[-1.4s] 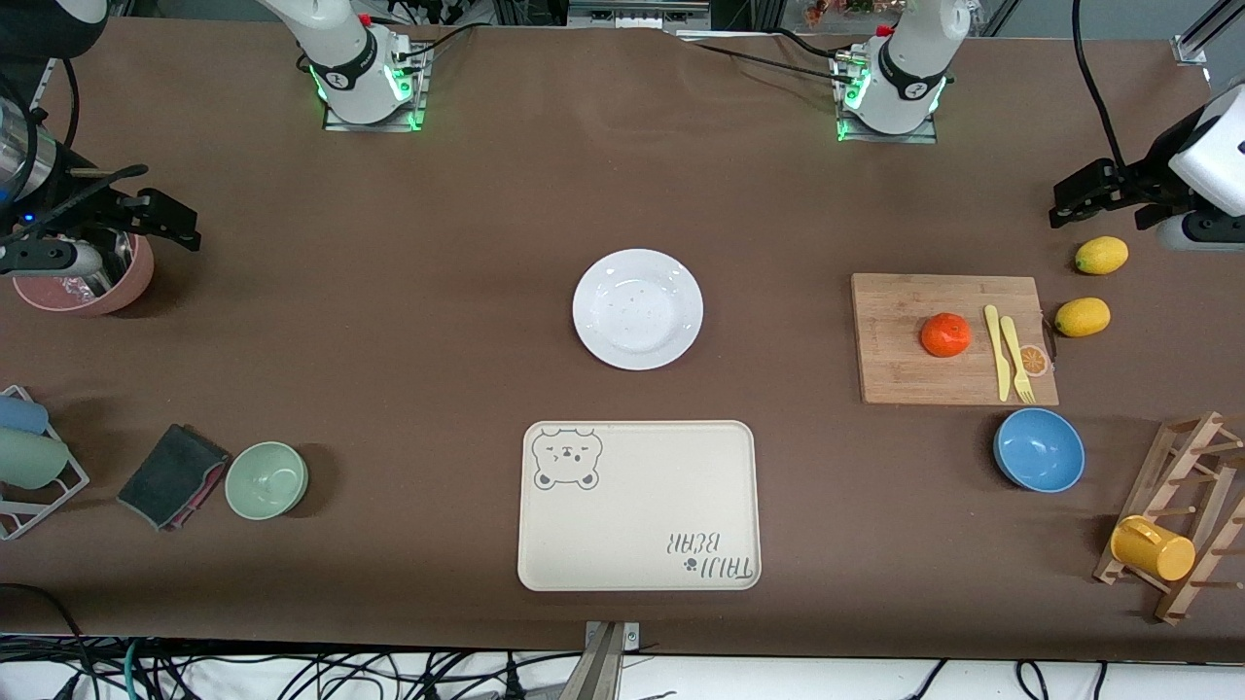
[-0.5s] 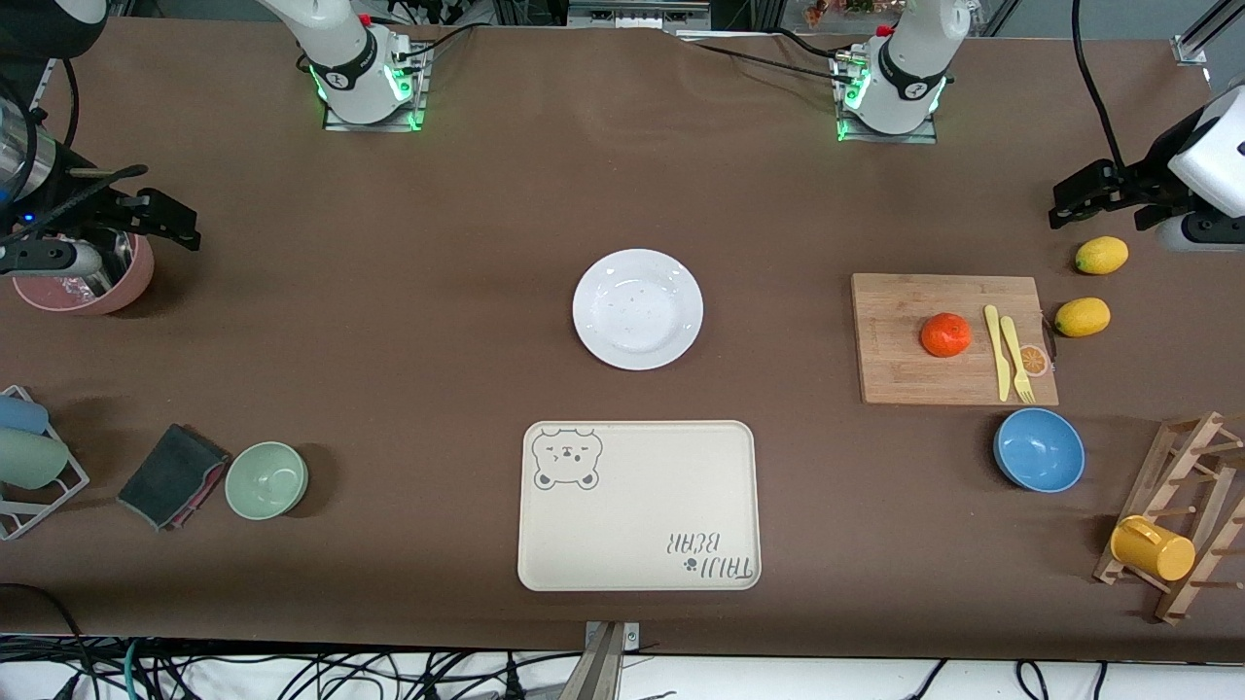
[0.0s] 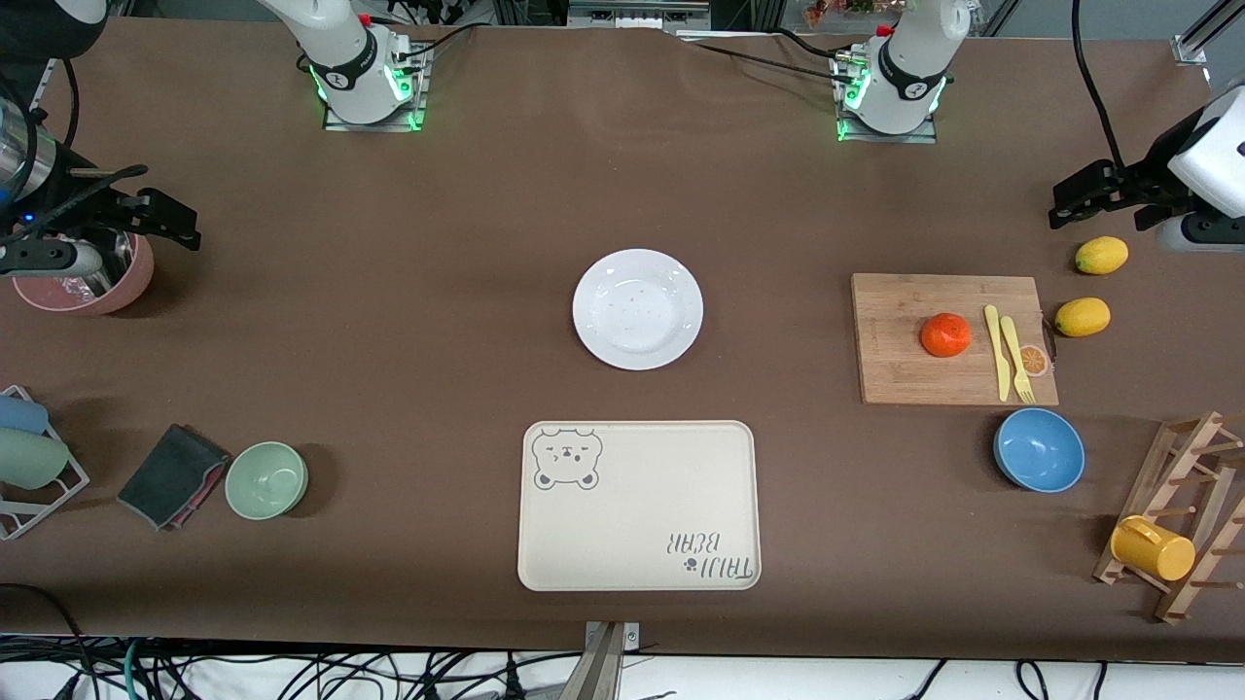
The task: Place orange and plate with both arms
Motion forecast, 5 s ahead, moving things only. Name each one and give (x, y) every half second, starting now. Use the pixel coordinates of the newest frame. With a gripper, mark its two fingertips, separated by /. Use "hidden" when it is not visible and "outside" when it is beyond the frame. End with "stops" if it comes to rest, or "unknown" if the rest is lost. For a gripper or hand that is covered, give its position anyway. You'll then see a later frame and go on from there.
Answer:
robot's left gripper: (1055, 220)/(1134, 222) (1054, 220)/(1133, 222) (1052, 226)/(1131, 229) (1043, 226)/(1122, 230) (1044, 226)/(1123, 230) (1050, 231)/(1129, 234) (1031, 262)/(1106, 263) (972, 296)/(1034, 297) (976, 294)/(1035, 293) (947, 316)/(1001, 314) (929, 331)/(980, 330)

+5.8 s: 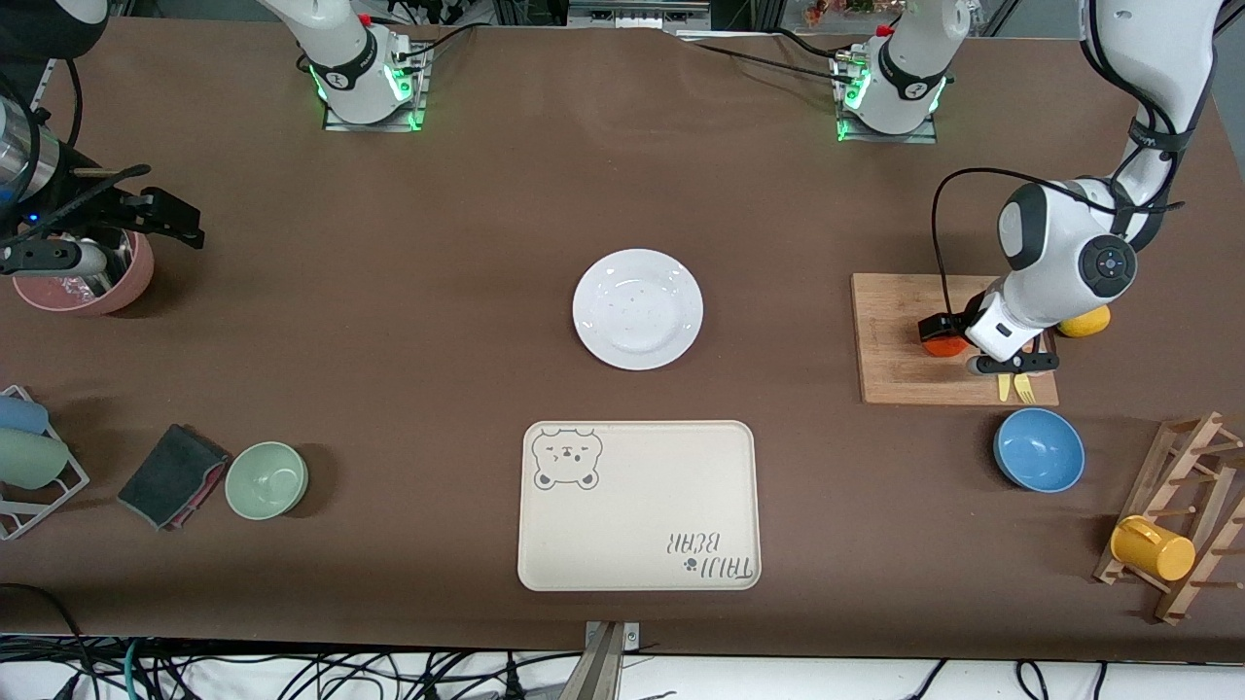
orange: (945, 334) (913, 332) (881, 331) (848, 329) (770, 309) (691, 290) (650, 292) (638, 305) stops
robot's left gripper: (923, 336)/(972, 334) (928, 338)/(966, 336) (939, 344)/(980, 345) (830, 326)/(870, 327) (718, 304)/(757, 301) (666, 296)/(702, 289) (612, 283)/(648, 275) (624, 312)/(660, 303) (620, 309)/(655, 300) (623, 308)/(659, 299) (628, 308)/(674, 295)

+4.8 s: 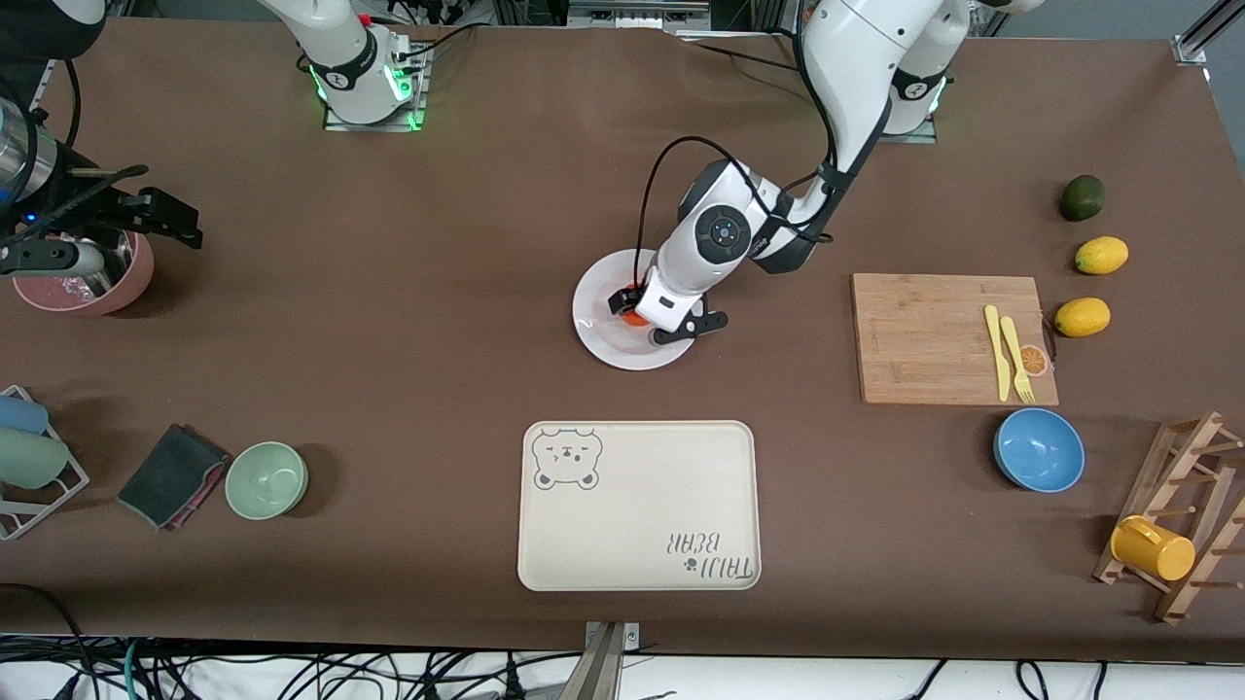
robot's left gripper: (620, 307)/(666, 295) (692, 326)/(741, 308) (867, 328)/(914, 299) (970, 253)/(1020, 219) (1018, 210)/(1086, 186) (1053, 205)/(1130, 194) (1011, 227)/(1083, 220) (1020, 259)/(1093, 252) stops
robot's right gripper: (120, 242)/(196, 242) (120, 242)/(196, 242) (138, 254)/(211, 250) (275, 296)/(334, 283) (404, 328)/(450, 319) (459, 326)/(495, 328) (519, 325)/(551, 331) (542, 328)/(572, 336) (553, 330)/(585, 333) (561, 325)/(592, 324) (578, 321)/(599, 319)

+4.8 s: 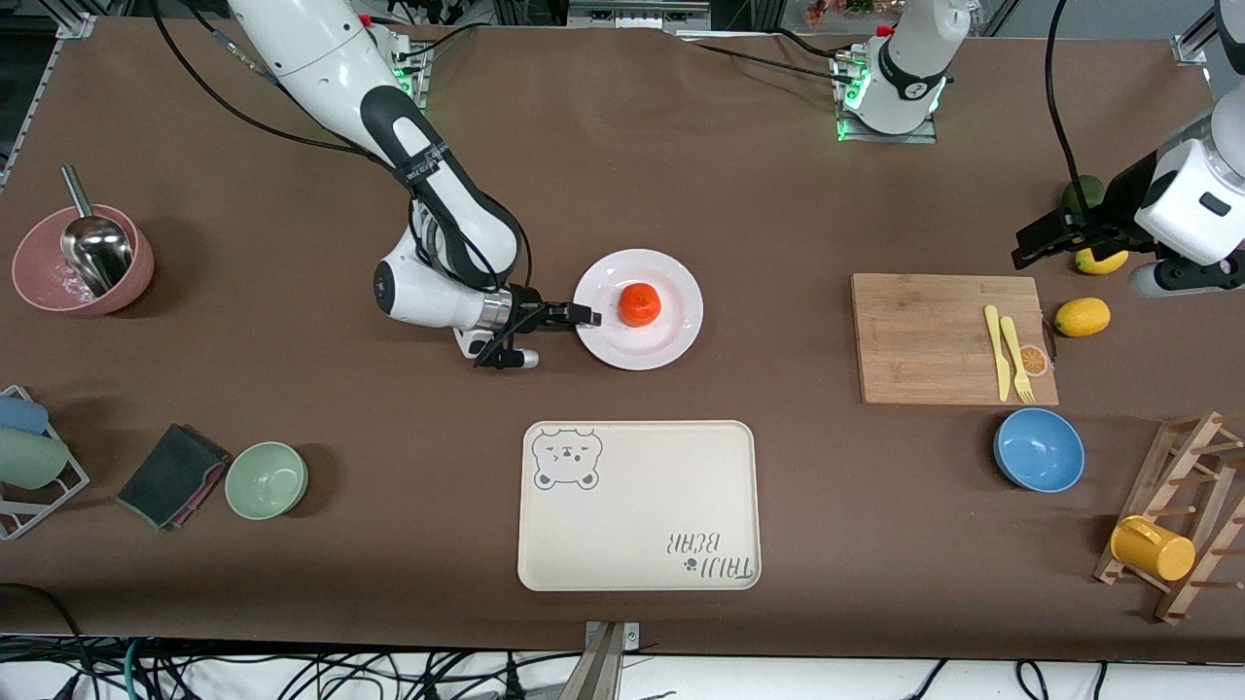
orange: (638, 305) (653, 321) (662, 334) (652, 339) (651, 352) (656, 367) (648, 400) (638, 444) (634, 483) (635, 498) (646, 496)
white plate: (638, 309) (646, 310) (652, 311) (651, 316) (651, 329) (654, 343) (646, 373) (638, 416) (636, 457) (637, 473) (648, 473)
robot's right gripper: (573, 321)/(599, 320) (585, 320)/(596, 319) (591, 320)/(593, 320) (590, 322)/(593, 322) (593, 336)/(595, 335) (596, 345)/(598, 344) (575, 375)/(577, 375) (568, 414)/(569, 413) (571, 454)/(572, 454) (571, 467)/(573, 467) (585, 464)/(586, 464)

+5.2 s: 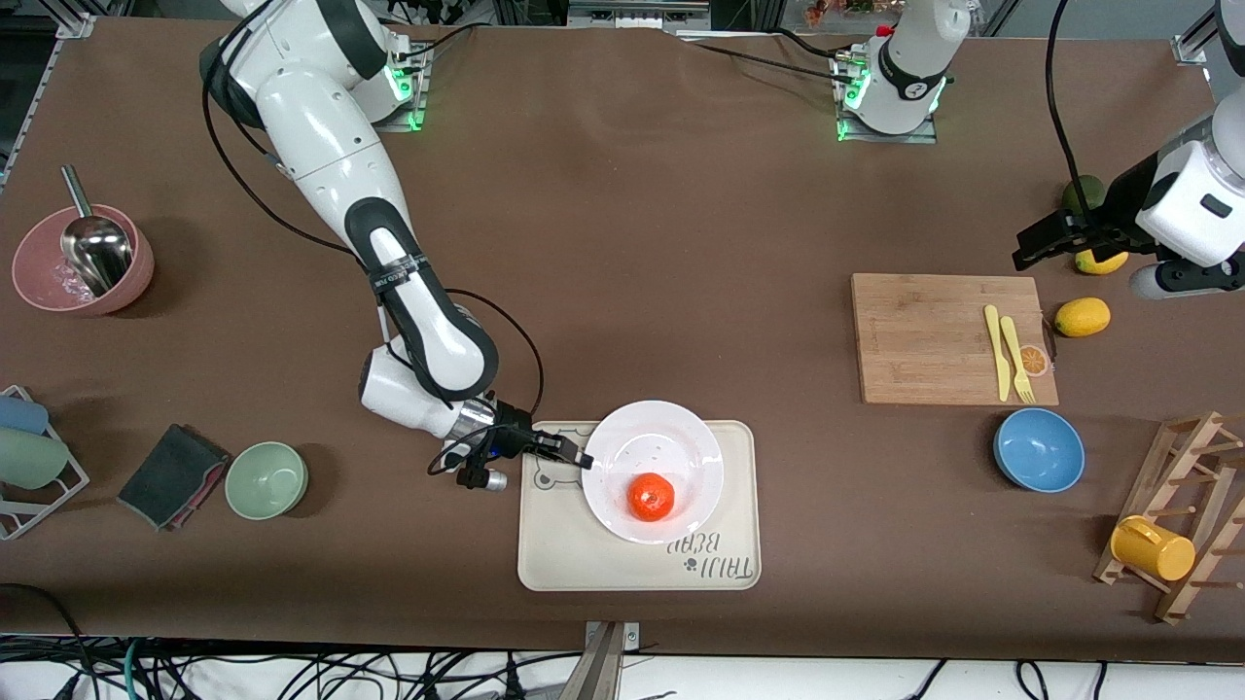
robot's right gripper: (589, 463)/(591, 463) (581, 470)/(597, 470) (571, 473)/(600, 469) (535, 444)/(569, 428) (403, 397)/(443, 375) (315, 385)/(361, 368) (286, 363)/(342, 352) (283, 346)/(344, 340) (229, 318)/(297, 313) (130, 279)/(205, 278) (92, 261)/(167, 264)

